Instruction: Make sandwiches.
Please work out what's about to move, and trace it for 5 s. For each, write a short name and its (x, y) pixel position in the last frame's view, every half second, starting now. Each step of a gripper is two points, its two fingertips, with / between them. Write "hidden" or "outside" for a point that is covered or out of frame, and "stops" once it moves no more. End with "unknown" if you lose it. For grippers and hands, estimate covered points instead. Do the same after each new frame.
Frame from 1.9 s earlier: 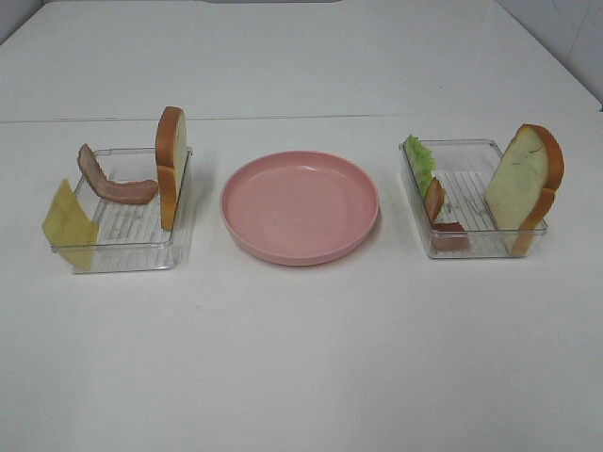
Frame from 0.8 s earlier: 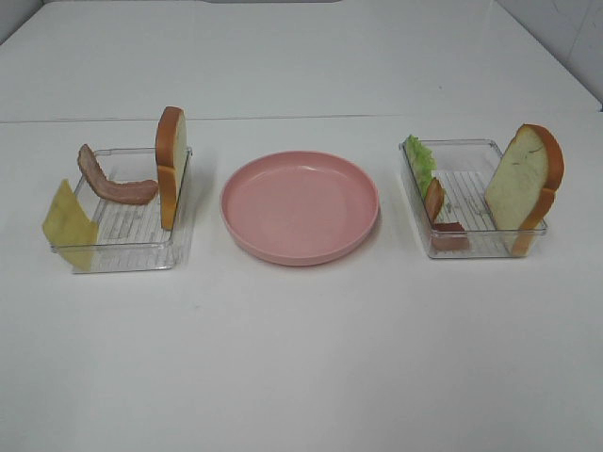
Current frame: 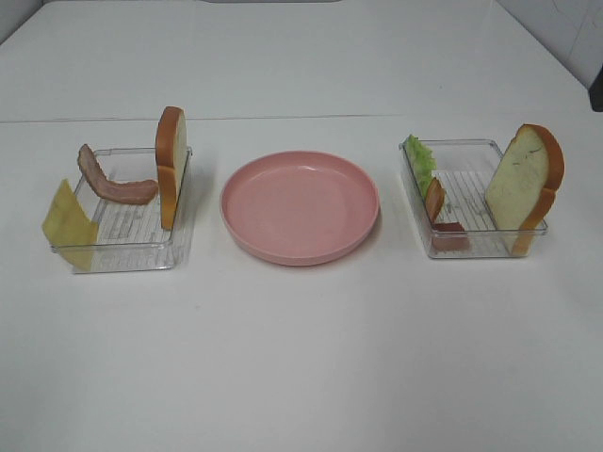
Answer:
white bread slice: (524, 188) (524, 188) (524, 188) (522, 189) (518, 191) (521, 189) (512, 121) (395, 75) (296, 152) (290, 175) (295, 185)
right gripper: outside outside (496, 140)/(586, 145) (483, 164)/(560, 167) (499, 169)/(548, 164) (517, 170)/(552, 159) (516, 102)/(543, 94) (404, 57)/(425, 59) (302, 136)/(323, 137) (298, 159)/(319, 161) (289, 168)/(332, 183)

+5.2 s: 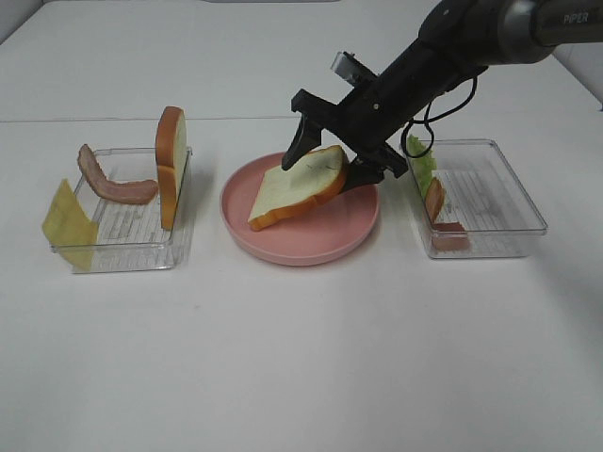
white bread slice: (299, 187) (301, 193) (304, 199) stops
green lettuce leaf: (421, 168) (421, 168) (421, 168) (421, 168) (421, 168) (421, 168) (422, 169) (425, 150) (371, 115) (282, 121) (267, 164)
right gripper: (285, 169)/(339, 191) (324, 139)/(384, 152) (364, 108)/(428, 112) (389, 112)/(454, 112) (388, 151)/(447, 156) (390, 164)/(439, 167) (410, 168)/(427, 164) (423, 141)/(432, 135) (368, 105)/(377, 100) (280, 111)/(289, 107) (264, 153)/(272, 148)

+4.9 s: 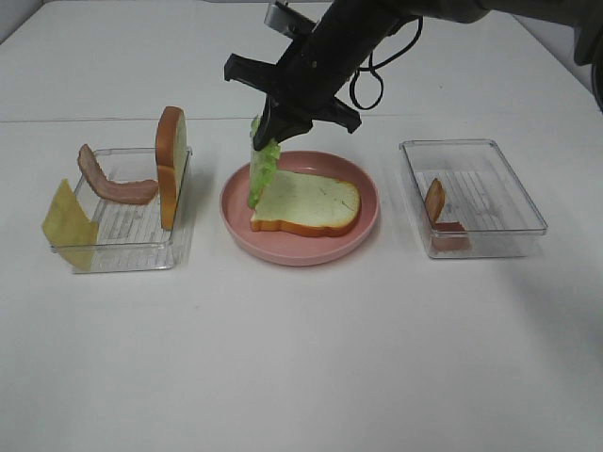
green lettuce leaf: (263, 162) (285, 173) (294, 186) (303, 192) stops
reddish-brown bacon strip: (442, 218) (442, 218) (442, 218) (442, 218) (442, 218) (442, 218) (442, 218) (442, 218) (442, 218) (437, 209) (429, 193)
right gripper: (256, 150)/(265, 146) (293, 164)/(301, 158) (307, 170)/(315, 166) (285, 170)/(335, 169) (314, 147)/(380, 141) (343, 146)/(418, 139) (372, 178)/(449, 172) (396, 205)/(470, 201) (400, 214)/(449, 213) (405, 202)/(437, 200) (407, 178)/(428, 177)

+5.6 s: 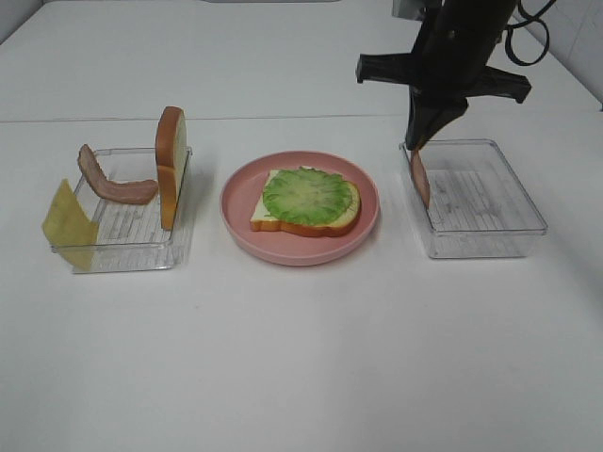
reddish-brown bacon strip: (419, 174) (361, 169) (304, 163) (253, 163) (272, 178) (297, 184) (305, 188) (310, 190) stops
right gripper: (410, 150)/(417, 148) (352, 142)/(360, 142) (295, 135)/(302, 136) (250, 135)/(257, 138) (290, 163)/(297, 165) (318, 175)/(326, 177) (315, 170)/(347, 176) (324, 127)/(393, 133) (388, 77)/(464, 75) (475, 73)/(558, 76) outside

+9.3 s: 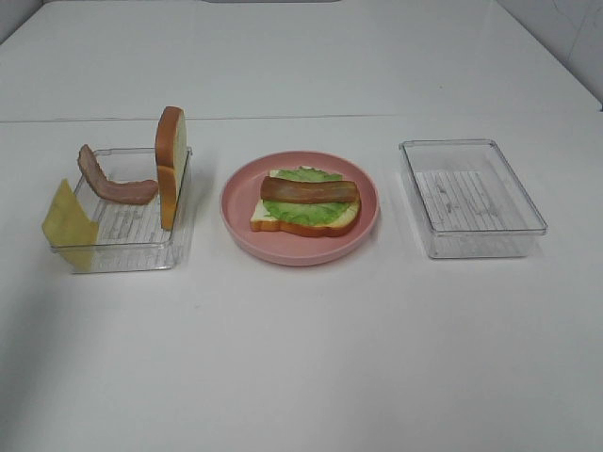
pinkish-brown bacon strip: (112, 184) (112, 184) (112, 184) (112, 184) (112, 184) (112, 184) (112, 184) (112, 184) (108, 169) (105, 97) (197, 24)
left gripper: outside outside outside (42, 151)/(121, 152) (56, 163)/(119, 163) (69, 168)/(109, 168) (75, 167)/(104, 167) (86, 163)/(98, 163) (86, 144)/(93, 143) (72, 78)/(79, 76) outside

